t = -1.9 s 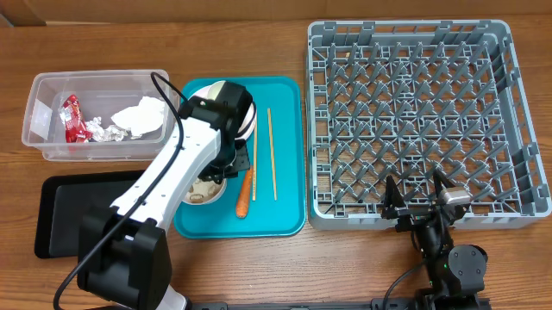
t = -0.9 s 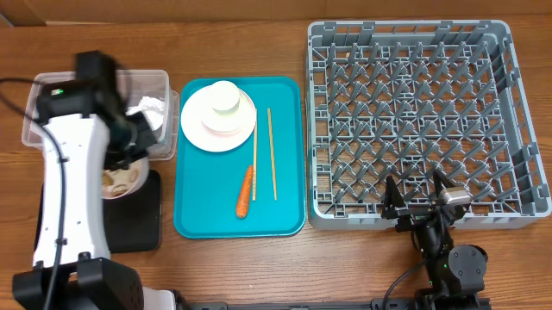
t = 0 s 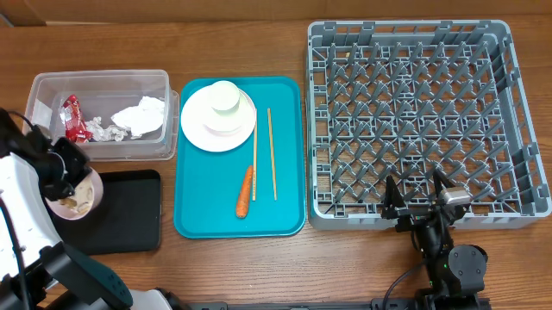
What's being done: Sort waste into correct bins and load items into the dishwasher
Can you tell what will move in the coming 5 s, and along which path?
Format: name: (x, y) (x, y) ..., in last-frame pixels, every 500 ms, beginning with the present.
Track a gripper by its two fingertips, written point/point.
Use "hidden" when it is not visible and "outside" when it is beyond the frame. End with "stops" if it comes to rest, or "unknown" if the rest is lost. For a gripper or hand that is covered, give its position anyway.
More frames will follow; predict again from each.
pink bowl: (74, 193) (84, 193) (89, 190) (94, 186) (98, 181) (99, 180) (102, 179) (106, 178) (110, 177) (155, 161) (201, 173)
rice and peanut scraps: (74, 196) (79, 201) (87, 218) (95, 224) (102, 222) stops
robot's left gripper: (91, 171)/(91, 171) (88, 175)/(88, 175) (84, 183)/(84, 183) (92, 180)/(92, 180) (94, 177)/(94, 177) (95, 177)/(95, 177) (94, 176)/(94, 176) (97, 179)/(97, 179) (112, 167)/(112, 167) (171, 152)/(171, 152) (223, 170)/(223, 170)

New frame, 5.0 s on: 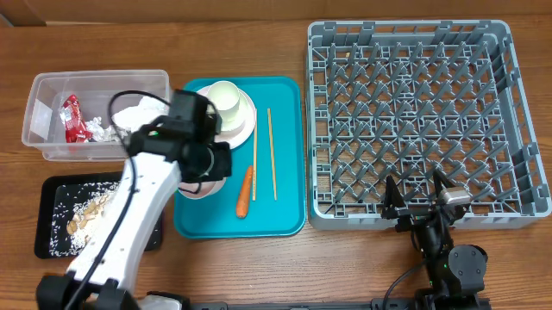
pink bowl: (201, 173) (213, 184) stops
robot's left gripper: (223, 170)/(223, 170) (236, 184)/(236, 184) (234, 182)/(234, 182) (233, 182)/(235, 182) (231, 190)/(231, 190) (228, 129)/(240, 128) (231, 93)/(246, 92) (231, 94)/(248, 94) (231, 97)/(243, 97) (232, 99)/(236, 99) (234, 99)/(234, 99)

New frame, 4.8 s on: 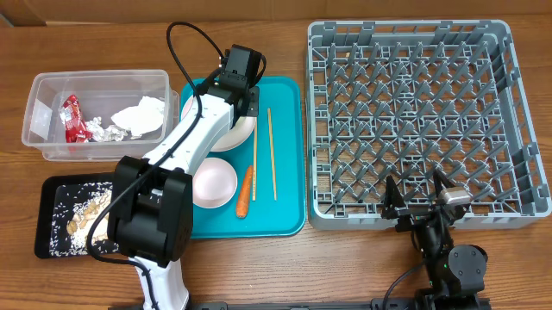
white cup: hidden hidden hidden hidden (233, 122) (253, 127) (281, 121) (297, 116) (298, 115) (300, 115) (305, 118)
robot's left gripper: (233, 99)/(234, 99) (231, 99)/(231, 99) (215, 83)/(215, 83) (212, 95)/(212, 95) (233, 113)/(233, 113) (254, 120)/(254, 120) (284, 118)/(284, 118) (285, 113)/(285, 113) (285, 113)/(285, 113) (285, 112)/(285, 112) (289, 114)/(289, 114)
robot's right gripper: (390, 177)/(433, 171) (390, 177)/(433, 171) (390, 177)/(433, 171) (390, 177)/(433, 171) (390, 177)/(433, 171) (390, 177)/(433, 171) (390, 177)/(433, 171) (390, 177)/(433, 171) (375, 185)/(415, 171) (369, 206)/(399, 172) (345, 153)/(363, 135)

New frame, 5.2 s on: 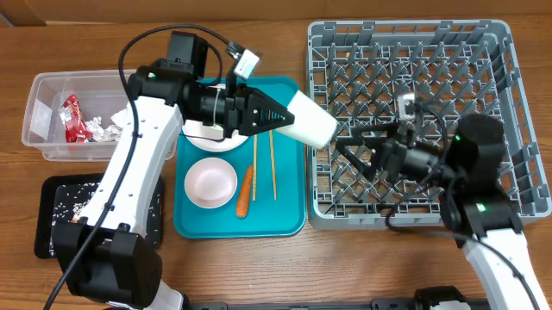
white cup: (308, 120) (313, 118) (315, 117) (314, 114) (313, 115) (342, 110) (390, 100) (420, 124) (401, 145) (401, 155) (398, 166)
robot's left gripper: (294, 117)/(294, 117) (299, 118)/(299, 118) (297, 117)/(297, 117) (297, 117)/(297, 117) (296, 110)/(294, 119) (277, 100)/(278, 108) (275, 101)/(278, 109) (267, 105)/(273, 110) (263, 107)/(271, 111) stops
robot's right gripper: (337, 143)/(351, 130) (327, 148)/(331, 131) (321, 142)/(324, 124) (320, 136)/(323, 122) (319, 139)/(321, 124) (348, 120)/(357, 116) (388, 111)/(405, 115) (415, 135)/(437, 142) (397, 157)/(422, 161) (394, 163)/(419, 167) (391, 168)/(415, 172)

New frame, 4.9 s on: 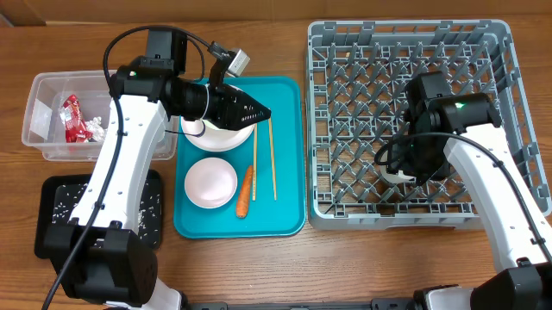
white cup: (398, 166) (398, 167) (398, 167) (398, 167) (398, 164) (396, 161) (394, 161) (393, 167) (389, 170) (383, 171) (383, 171)
robot's left gripper: (260, 109)/(269, 113) (259, 109)/(269, 113) (259, 109)/(269, 113) (258, 109)/(268, 114) (258, 109)/(268, 114) (258, 109)/(268, 114) (258, 109)/(268, 114) (258, 109)/(268, 114) (258, 109)/(268, 114) (247, 118)/(260, 120) (235, 150)/(256, 154)
robot's right gripper: (391, 168)/(415, 172) (390, 168)/(414, 172) (390, 170)/(414, 174) (389, 169)/(414, 173) (390, 169)/(414, 172) (387, 159)/(411, 162) (386, 164)/(410, 167) (387, 169)/(411, 172) (376, 173)/(421, 178) (372, 172)/(416, 178) (371, 170)/(415, 176)

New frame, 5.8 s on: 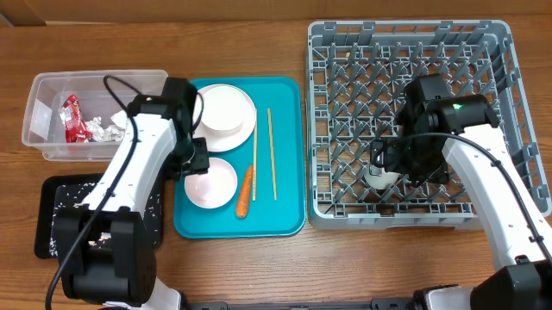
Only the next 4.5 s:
pink bowl: (210, 183) (210, 183) (216, 181) (220, 183) (224, 140) (279, 139) (289, 142) (293, 143) stops
robot's left gripper: (181, 176)/(200, 173) (186, 192)/(204, 189) (192, 191)/(198, 190) (195, 191)/(195, 191) (199, 145)/(199, 145) (251, 140)/(251, 140) (262, 143)/(262, 143) (267, 145)/(267, 144) (269, 143)/(269, 142) (269, 143)/(277, 142)
robot's right gripper: (371, 170)/(415, 176) (371, 170)/(416, 176) (371, 170)/(415, 176) (371, 170)/(416, 176) (369, 164)/(413, 170) (351, 136)/(390, 142) (306, 145)/(346, 137) (302, 146)/(336, 137) (317, 139)/(323, 137) (324, 136)/(324, 136)

